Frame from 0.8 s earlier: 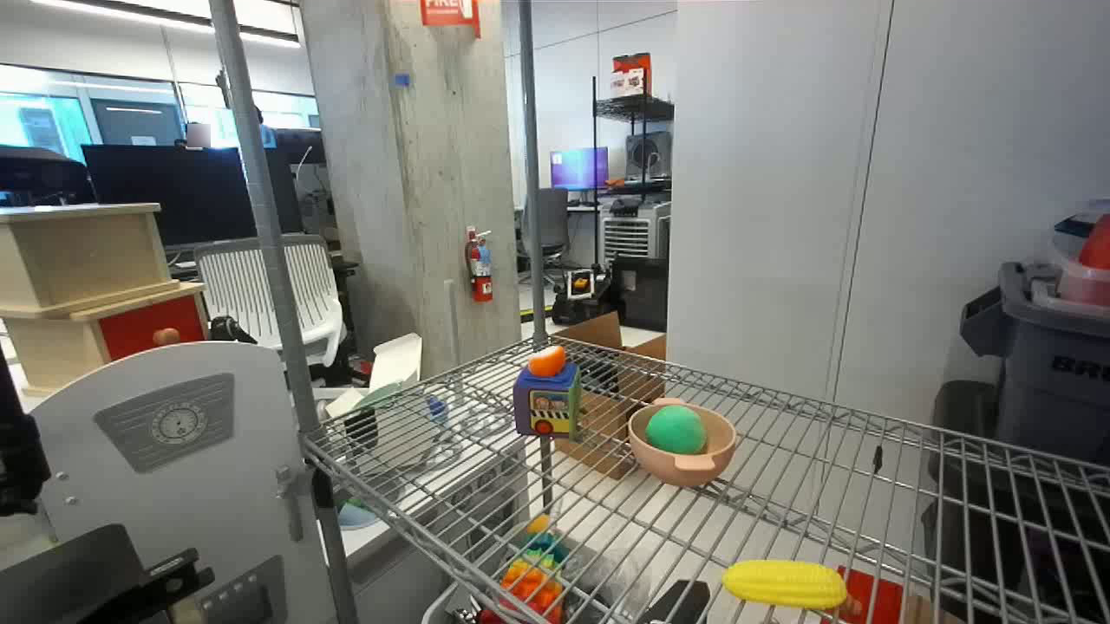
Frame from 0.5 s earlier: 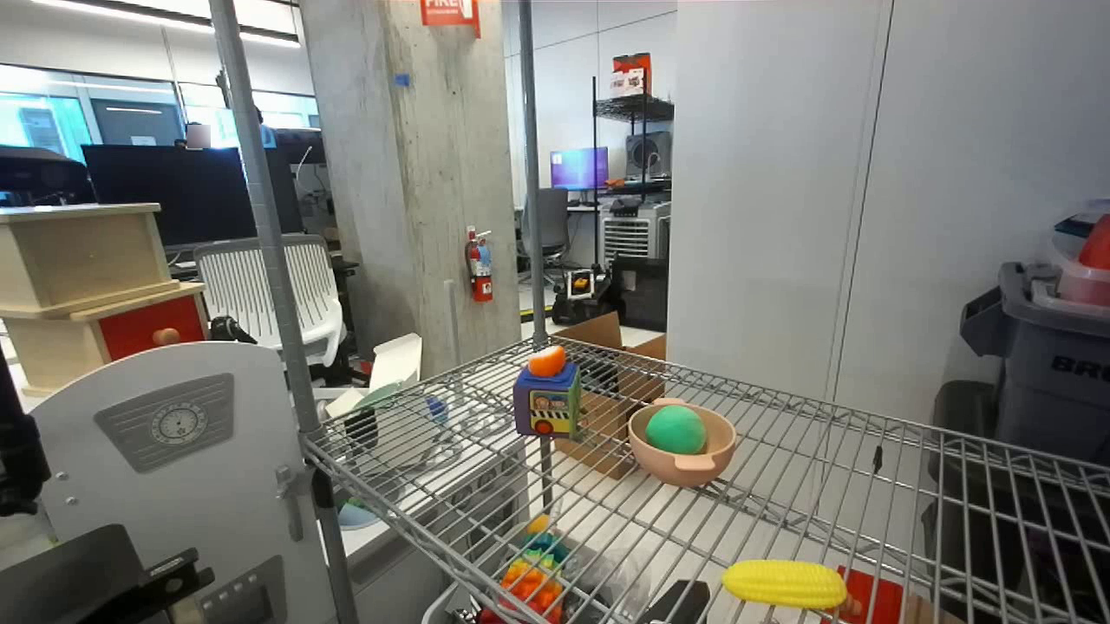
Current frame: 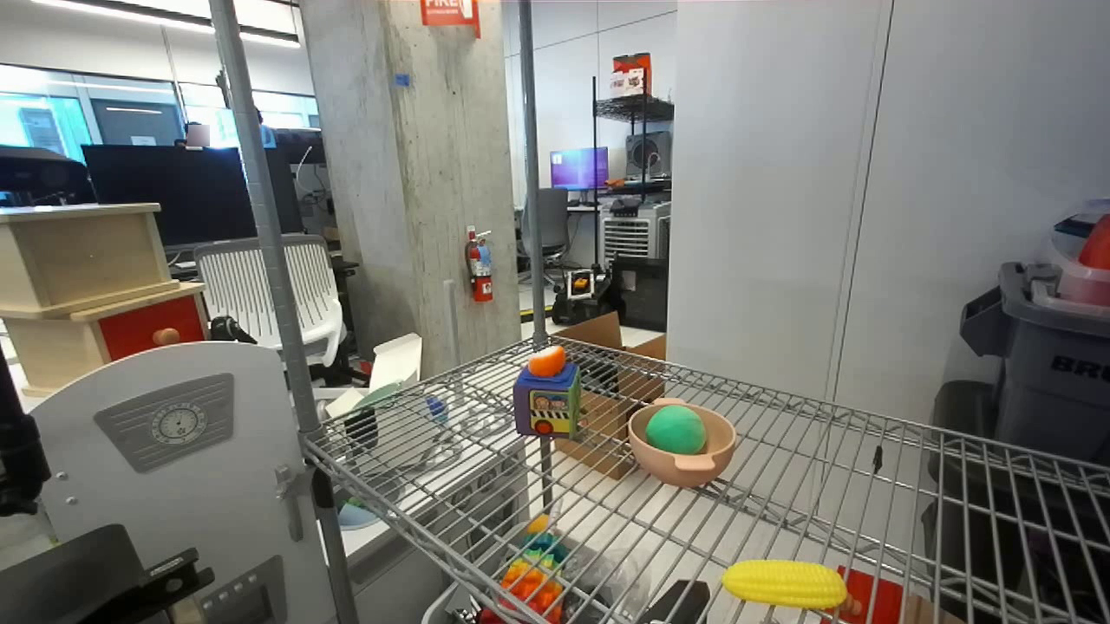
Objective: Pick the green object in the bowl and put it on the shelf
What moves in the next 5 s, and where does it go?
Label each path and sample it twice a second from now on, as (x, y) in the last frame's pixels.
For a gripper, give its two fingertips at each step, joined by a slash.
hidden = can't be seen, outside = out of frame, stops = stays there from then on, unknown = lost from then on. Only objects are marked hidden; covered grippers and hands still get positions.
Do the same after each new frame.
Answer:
gripper: outside outside outside (575, 83)/(508, 96) (662, 224)/(615, 212) (665, 315)/(639, 295) (663, 390)/(656, 373) (670, 422)/(671, 403) (665, 434)/(669, 413) (678, 425)/(679, 401) (679, 422)/(679, 396)

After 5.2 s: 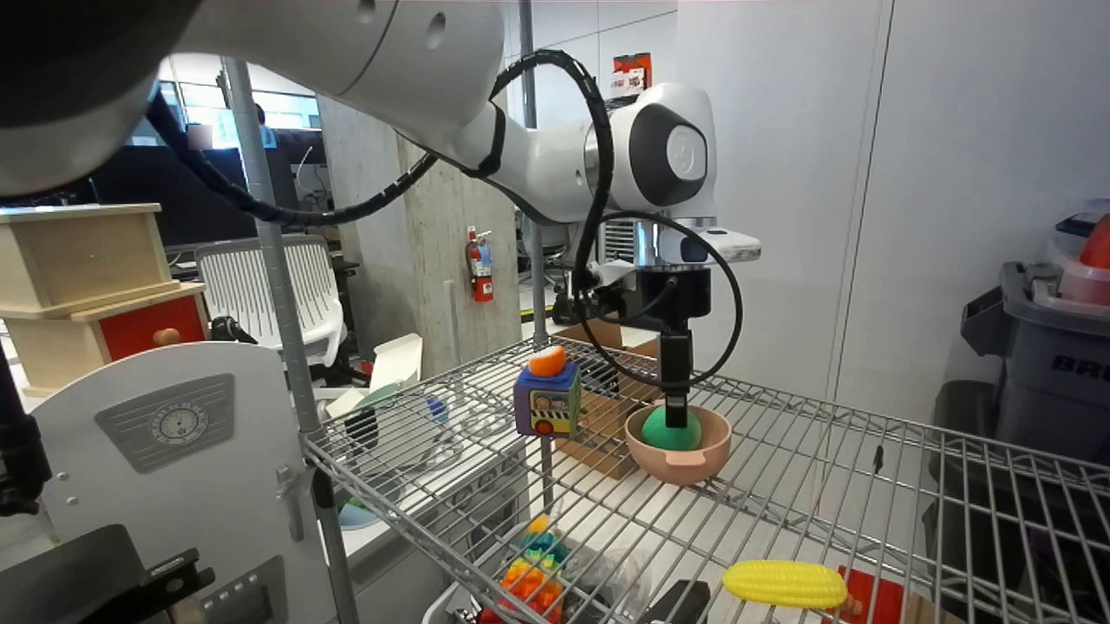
green plush ball: (671, 432) (670, 436) (673, 445) (674, 442) (651, 407) (621, 334) (628, 283) (683, 313) (754, 376) (807, 423) (817, 442)
pink bowl: (678, 442) (676, 444) (668, 456) (667, 455) (662, 447) (651, 433) stops
gripper: (678, 426)/(678, 400) (675, 442)/(677, 417) (692, 445)/(693, 432) (705, 444)/(705, 441) (665, 415)/(665, 413) (642, 334)/(642, 332) (655, 279)/(655, 278) (709, 309)/(707, 308) (790, 373)/(787, 371) (855, 426)/(851, 424) (862, 441)/(858, 439)

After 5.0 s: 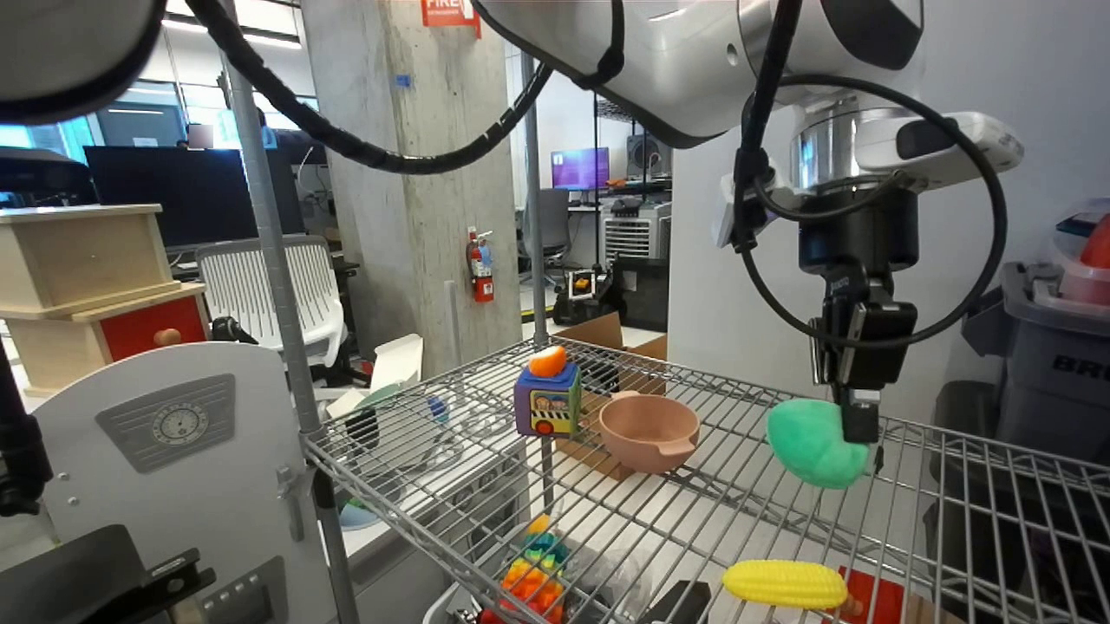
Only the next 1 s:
green plush ball: (817, 442) (782, 431) (734, 496)
gripper: (862, 441)/(858, 439) (826, 423)/(823, 422) (827, 421)/(814, 415)

